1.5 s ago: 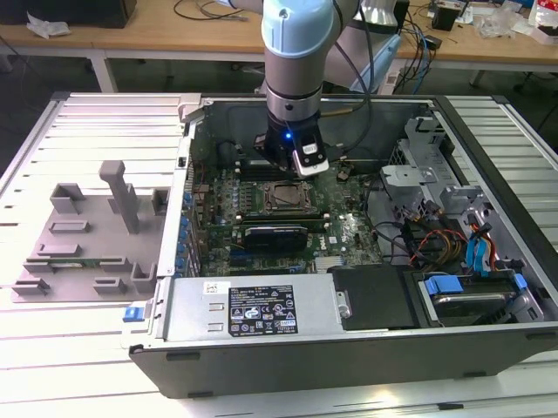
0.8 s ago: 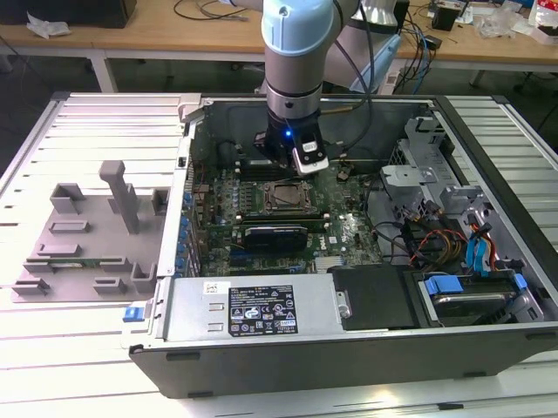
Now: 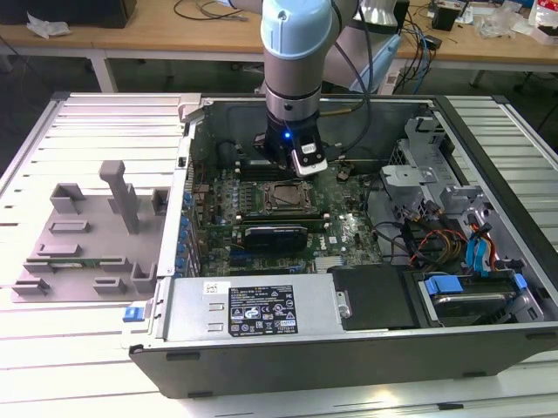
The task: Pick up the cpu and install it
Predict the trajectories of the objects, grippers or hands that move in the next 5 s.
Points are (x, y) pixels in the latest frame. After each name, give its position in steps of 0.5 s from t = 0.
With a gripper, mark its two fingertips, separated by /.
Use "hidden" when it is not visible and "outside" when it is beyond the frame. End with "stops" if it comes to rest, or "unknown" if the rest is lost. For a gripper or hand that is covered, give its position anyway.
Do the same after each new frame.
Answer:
gripper: (290, 177)/(290, 177) (290, 178)/(290, 178) (290, 179)/(290, 179) (291, 180)/(290, 180) (291, 177)/(291, 177) (292, 173)/(291, 173) (293, 180)/(292, 180) (294, 188)/(293, 188) (294, 189)/(293, 189) (294, 190)/(293, 190) (293, 195)/(293, 195)

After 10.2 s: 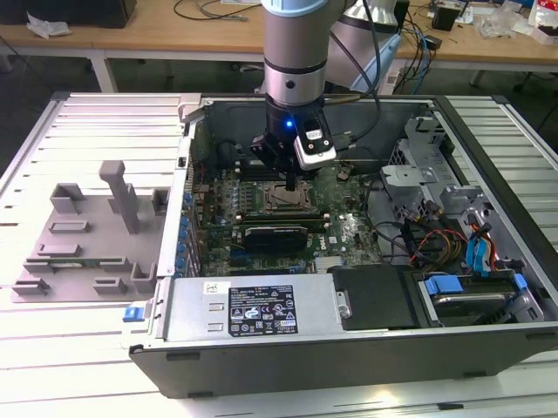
gripper: (292, 189)/(292, 189) (292, 190)/(292, 190) (292, 191)/(292, 191) (293, 195)/(292, 195) (293, 200)/(293, 200) (292, 200)/(291, 200) (291, 204)/(290, 204) (291, 204)/(290, 204) (290, 204)/(290, 204) (287, 204)/(287, 204) (283, 208)/(283, 208)

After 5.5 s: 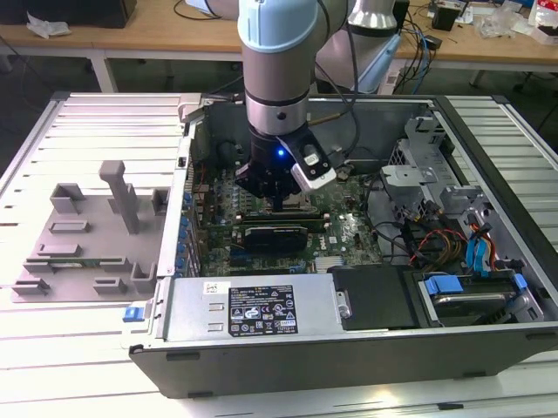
gripper: (278, 210)/(278, 210) (275, 210)/(274, 210) (270, 212)/(270, 212) (270, 211)/(269, 211) (269, 212)/(268, 212) (267, 212)/(266, 212) (267, 209)/(266, 209) (267, 207)/(266, 207) (269, 192)/(268, 192) (282, 191)/(281, 191) (283, 194)/(282, 194)

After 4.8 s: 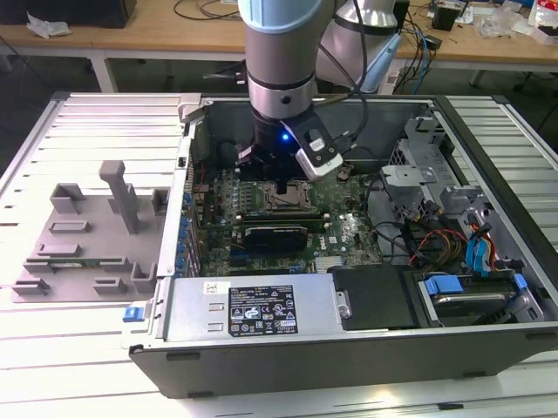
gripper: (282, 193)/(282, 193) (283, 197)/(283, 197) (283, 200)/(282, 200) (281, 201)/(281, 201) (276, 202)/(276, 202) (276, 206)/(276, 206) (274, 209)/(274, 209) (272, 211)/(272, 211) (272, 212)/(272, 212) stops

